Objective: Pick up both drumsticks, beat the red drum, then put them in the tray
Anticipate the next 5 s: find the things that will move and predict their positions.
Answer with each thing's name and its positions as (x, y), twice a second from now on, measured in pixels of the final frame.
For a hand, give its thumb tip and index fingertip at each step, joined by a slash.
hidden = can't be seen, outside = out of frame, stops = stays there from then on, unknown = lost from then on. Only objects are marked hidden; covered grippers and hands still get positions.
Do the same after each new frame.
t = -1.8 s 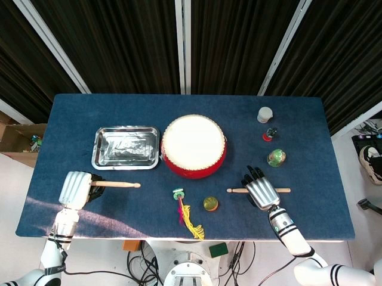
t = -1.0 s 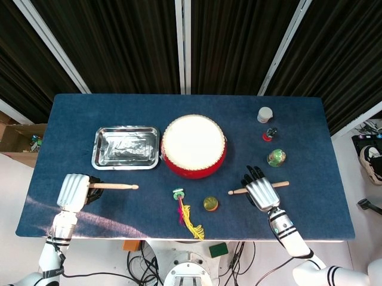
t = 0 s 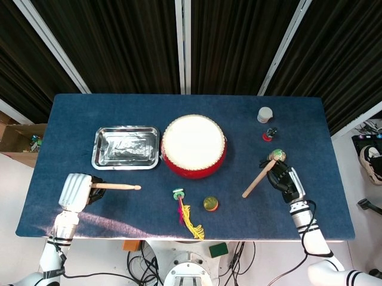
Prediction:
wooden drumstick: (107, 186) (106, 187) (105, 190) (104, 190) (109, 186) (136, 163) (150, 146) (153, 142) (149, 135) (150, 135) (155, 137)
wooden drumstick: (262, 175) (266, 181) (259, 185) (240, 193) (241, 192) (252, 158) (252, 137) (245, 124) (240, 131) (236, 125) (236, 120)
left robot hand: (104, 189)/(103, 181) (103, 191)/(101, 183) (102, 193)/(100, 185) (102, 194)/(100, 185) (105, 189)/(105, 180) (130, 165)/(131, 156) (143, 150)/(144, 141) (147, 147)/(148, 138) (144, 140)/(144, 131) (145, 140)/(146, 131) (150, 142)/(152, 133)
right robot hand: (269, 174)/(261, 165) (263, 176)/(253, 169) (242, 193)/(238, 183) (227, 204)/(229, 194) (233, 202)/(231, 193) (253, 163)/(254, 154) (255, 143)/(252, 133) (250, 131)/(247, 121) (246, 135)/(242, 126) (244, 130)/(240, 120) (244, 126)/(242, 116)

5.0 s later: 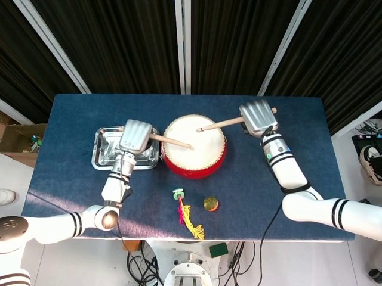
wooden drumstick: (155, 137) (138, 135) (121, 134) (109, 135) (112, 138) (116, 142) stops
wooden drumstick: (236, 120) (250, 122) (262, 125) (264, 136) (248, 138) (220, 129) (210, 127) (201, 126) (195, 130) (192, 132) (189, 133)
left robot hand: (150, 142)/(152, 133) (134, 140)/(134, 131) (119, 139)/(117, 129) (107, 141)/(106, 131) (109, 152)/(107, 123) (133, 151)/(132, 125) (152, 148)/(152, 121) (169, 145)/(169, 120) (174, 144)/(173, 124) (175, 146)/(173, 125) (177, 142)/(173, 126)
right robot hand: (244, 126)/(242, 116) (257, 127)/(255, 117) (268, 131)/(266, 120) (269, 142)/(267, 130) (255, 143)/(253, 132) (228, 133)/(227, 123) (218, 133)/(216, 122) (209, 133)/(207, 122) (203, 136)/(201, 125) (196, 138)/(196, 128) (191, 138)/(192, 128)

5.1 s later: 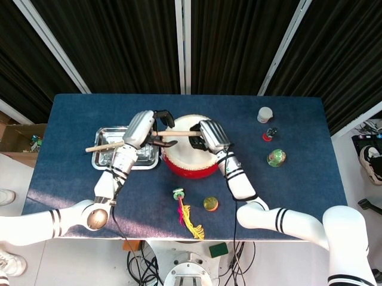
wooden drumstick: (189, 133) (189, 133) (189, 134) (187, 135) (183, 134) (178, 131) (163, 128) (126, 127) (114, 135) (112, 140) (106, 139)
left robot hand: (177, 142)/(173, 126) (178, 138)/(174, 128) (180, 138)/(176, 130) (180, 139)/(175, 131) (178, 138)/(173, 131) (170, 134)/(163, 127) (151, 133)/(144, 126) (117, 132)/(109, 127) (105, 139)/(98, 134) (102, 144)/(96, 132) (86, 148)/(78, 117)
right robot hand: (190, 139)/(191, 129) (190, 138)/(190, 129) (191, 139)/(191, 129) (191, 142)/(193, 130) (190, 144)/(194, 128) (197, 143)/(202, 111) (216, 139)/(223, 93) (245, 144)/(255, 95) (266, 150)/(281, 101) (274, 153)/(291, 104) (281, 158)/(297, 110)

